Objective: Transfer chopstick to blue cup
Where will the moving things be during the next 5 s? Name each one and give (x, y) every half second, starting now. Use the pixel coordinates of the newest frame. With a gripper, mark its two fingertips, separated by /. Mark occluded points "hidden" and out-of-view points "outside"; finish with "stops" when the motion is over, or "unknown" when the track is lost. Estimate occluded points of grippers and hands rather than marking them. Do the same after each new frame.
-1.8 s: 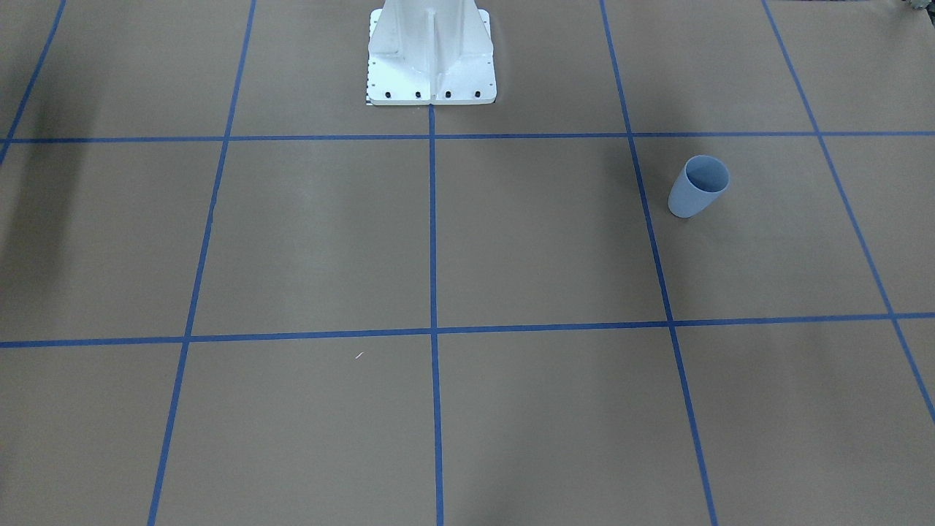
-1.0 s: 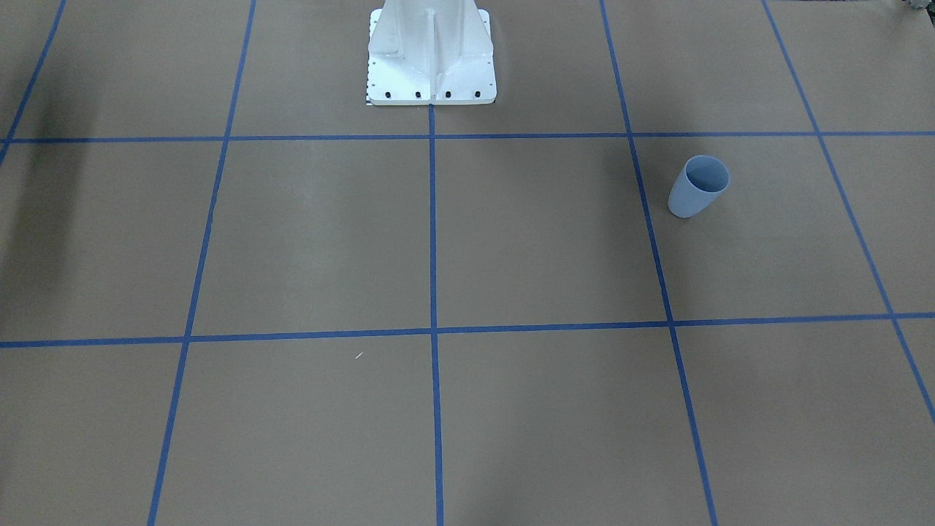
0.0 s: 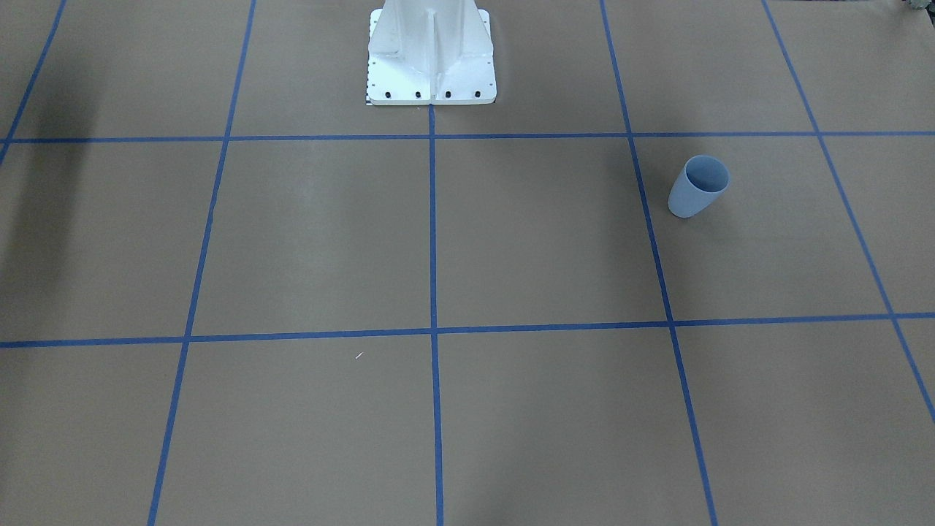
blue cup: (698, 186) (698, 186) (698, 186) (698, 186) (698, 186) (688, 186) (652, 189) (617, 191) (523, 202) (433, 214) (433, 218)
robot's left gripper: outside (865, 229)/(813, 211) (777, 212)/(731, 195) (774, 186)/(730, 169) (763, 188)/(723, 172) (736, 196)/(701, 183) (706, 187)/(703, 186) (653, 194)/(651, 193) (524, 210)/(521, 210) (454, 211)/(451, 212) (450, 220)/(447, 220)

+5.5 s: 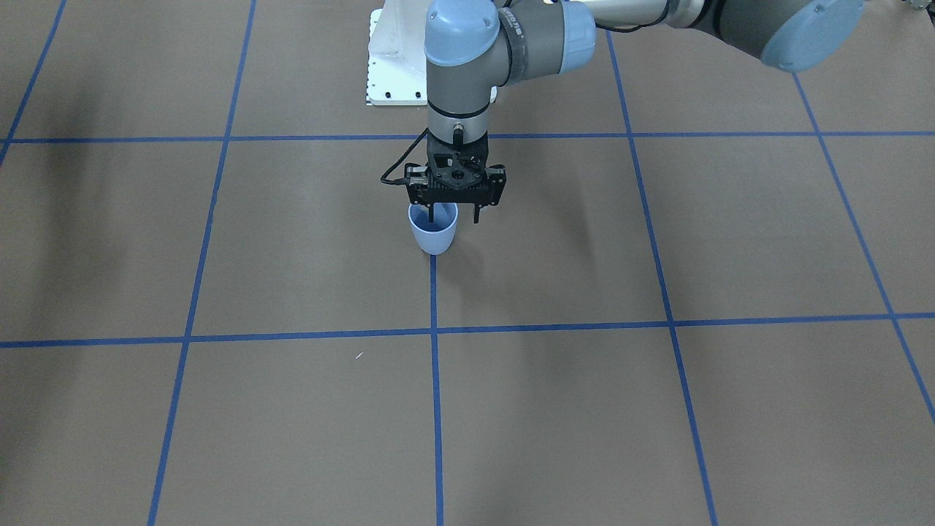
robot's left gripper: (469, 219)/(437, 218) (622, 246)/(558, 230) (922, 274)/(846, 244) outside/(920, 231) outside/(922, 229) outside/(922, 224) stops

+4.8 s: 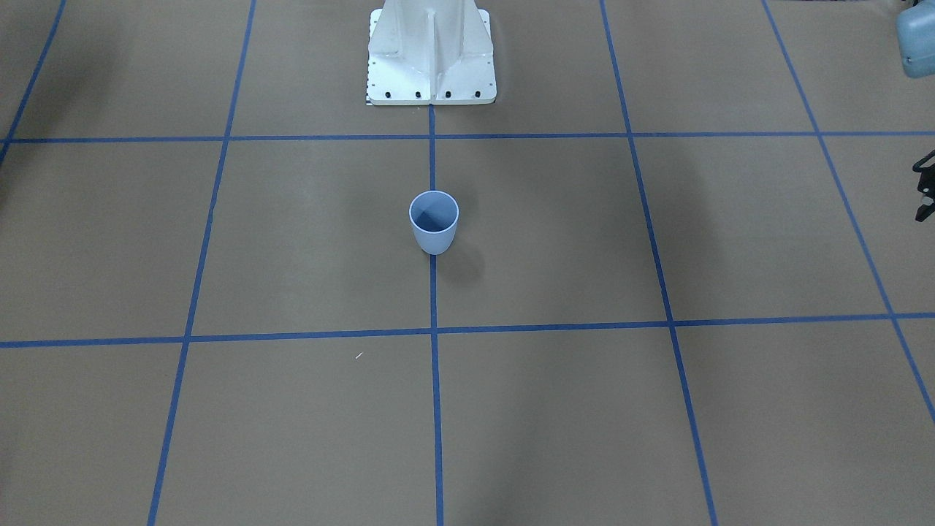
pink chopstick: hidden hidden hidden hidden hidden hidden hidden hidden hidden (6, 197) (47, 204)
robot's left gripper: outside/(920, 221) outside/(920, 221) outside/(920, 221) outside/(919, 221) outside/(919, 222) outside/(918, 222) outside/(918, 222) outside outside outside outside

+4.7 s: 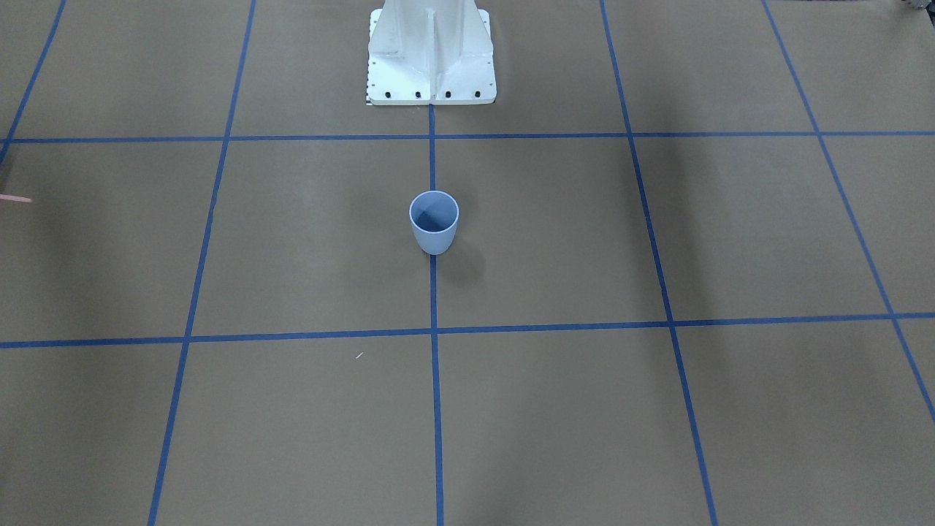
pink chopstick: (6, 197) (73, 209) (199, 197) (331, 182) (386, 184) (405, 196) (420, 206) (419, 214) (417, 223) stops
robot's right gripper: outside (50, 214)/(45, 212) (236, 193)/(231, 191) (323, 173)/(318, 170) (358, 169)/(353, 166) (388, 181)/(383, 179) (403, 198)/(398, 196) (412, 204)/(400, 198) (412, 212)/(351, 191) (272, 247)/(194, 234) (56, 267)/outside

